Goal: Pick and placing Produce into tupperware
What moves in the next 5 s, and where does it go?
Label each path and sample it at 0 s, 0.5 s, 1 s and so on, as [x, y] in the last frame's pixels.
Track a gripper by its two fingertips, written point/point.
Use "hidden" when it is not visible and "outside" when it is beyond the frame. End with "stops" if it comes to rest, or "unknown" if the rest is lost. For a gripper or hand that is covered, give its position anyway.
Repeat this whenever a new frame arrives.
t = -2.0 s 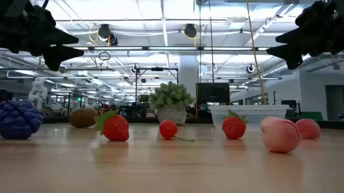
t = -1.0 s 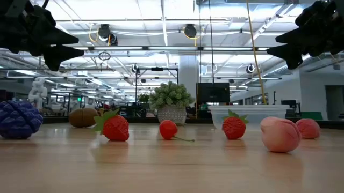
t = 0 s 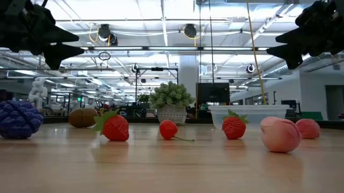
robot's left gripper: [84, 52]/[79, 40] [86, 45]/[81, 34] [85, 24]/[79, 12] [86, 32]/[85, 26] [89, 53]/[87, 54] [89, 55]/[90, 54] [86, 68]/[87, 68] [76, 97]/[71, 100] [83, 108]/[81, 112] [78, 117]/[77, 122] [83, 118]/[83, 121]
robot's right gripper: [274, 51]/[266, 61] [274, 12]/[265, 27] outside outside outside outside outside stops

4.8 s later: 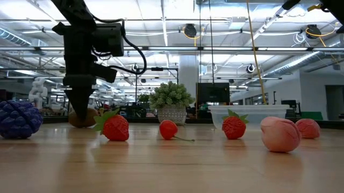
brown toy kiwi: [83, 117] [87, 115] [95, 104] [127, 55] [170, 22] [199, 32] [227, 49] [231, 63] [232, 77] [235, 70] [238, 66]
robot's left gripper: [83, 117]/[83, 122] [84, 118]/[83, 121] [94, 109]/[94, 110] [127, 55]/[127, 48] [170, 30]/[171, 21] [197, 38]/[201, 31] [223, 54]/[229, 48] [226, 67]/[234, 61] [227, 80]/[235, 75] [230, 73]/[239, 67] [234, 70]/[241, 61]
robot's right gripper: outside outside outside outside outside [261, 3]/[257, 14] [253, 25]/[253, 33] [252, 42]/[257, 46] [253, 54]/[259, 57] [252, 62]/[256, 68] [250, 58]/[255, 70]

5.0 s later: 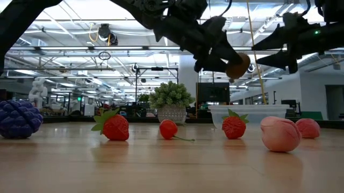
brown toy kiwi: [238, 66] [230, 40] [233, 26] [233, 24] [232, 27] [230, 30] [232, 28] [234, 26] [236, 24] [239, 24] [242, 24]
robot's left gripper: [234, 70]/[241, 61] [226, 52]/[231, 38] [230, 33]/[234, 16] [230, 33]/[234, 17] [229, 35]/[233, 20] [227, 38]/[230, 23] [231, 32]/[235, 17] [230, 33]/[235, 19] [231, 31]/[238, 17] [236, 35]/[243, 21] [239, 30]/[245, 16]
robot's right gripper: [250, 58]/[255, 70] [262, 43]/[254, 62] [261, 38]/[251, 56] [255, 35]/[247, 56] [250, 33]/[242, 56] [261, 4]/[245, 33] [257, 26]/[242, 48] [254, 22]/[239, 43] [248, 25]/[236, 42] [247, 24]/[236, 40] [246, 25]/[235, 41]

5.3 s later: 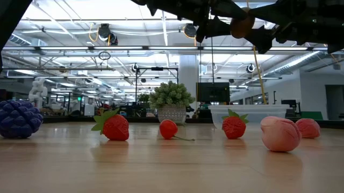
brown toy kiwi: [242, 23] [242, 24] [241, 24] [240, 23] [240, 24] [240, 26] [241, 55] [235, 107] [228, 125] [243, 128] [255, 128]
red strawberry with green leaves: [234, 125] [234, 125] [234, 125] [234, 125] [234, 125] [234, 125] [234, 125] [165, 132] [36, 143] [0, 145] [0, 147]
robot's left gripper: [239, 30]/[245, 15] [239, 30]/[245, 15] [238, 30]/[245, 15] [238, 30]/[245, 15] [238, 30]/[245, 16] [236, 34]/[245, 17] [236, 35]/[245, 18] [235, 35]/[242, 22] [158, 76]/[161, 69] [153, 84]/[155, 80] [153, 84]/[154, 79]
robot's right gripper: [245, 25]/[235, 42] [244, 26]/[235, 42] [243, 28]/[236, 39] [243, 26]/[237, 38] [243, 26]/[237, 38] [243, 26]/[237, 37] [243, 27]/[237, 37] [243, 27]/[237, 36] [244, 39]/[238, 49] [244, 35]/[239, 46] [261, 20]/[248, 33]

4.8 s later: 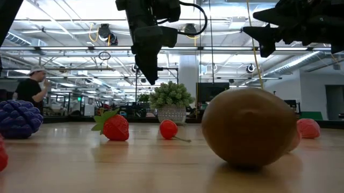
brown toy kiwi: [249, 128] [262, 129] [268, 130] stops
robot's left gripper: [153, 85]/[155, 81] [148, 77]/[147, 69] [216, 25]/outside outside [187, 58]/[219, 16] [142, 99]/[168, 82] [129, 105]/[143, 102] [115, 110]/[107, 112] [119, 109]/[107, 113] [128, 109]/[118, 112] [124, 126]/[112, 134]
robot's right gripper: [250, 28]/[242, 39] [296, 15]/[273, 32] outside/[315, 16] outside/[329, 6] outside/[328, 7] outside/[329, 11] outside/[329, 15] stops

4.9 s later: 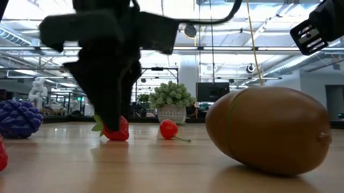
red strawberry with green leaves: [113, 127] [113, 127] [111, 127] [124, 119] [149, 76] [182, 65] [217, 63] [228, 77] [233, 95] hidden hidden
robot's left gripper: [124, 123]/[112, 130] [122, 134]/[109, 145] [120, 136]/[111, 144] [125, 133]/[119, 139] [153, 84]/[153, 85] [197, 62]/[201, 62] [224, 66]/[231, 63] [229, 83]/[236, 80] [234, 96]/[241, 95] [230, 100]/[236, 100] [234, 103]/[241, 102]
robot's right gripper: outside/[329, 15] outside/[329, 15] outside/[329, 15] outside/[328, 15] outside outside [263, 19]/[262, 27] [263, 23]/[265, 28] stops

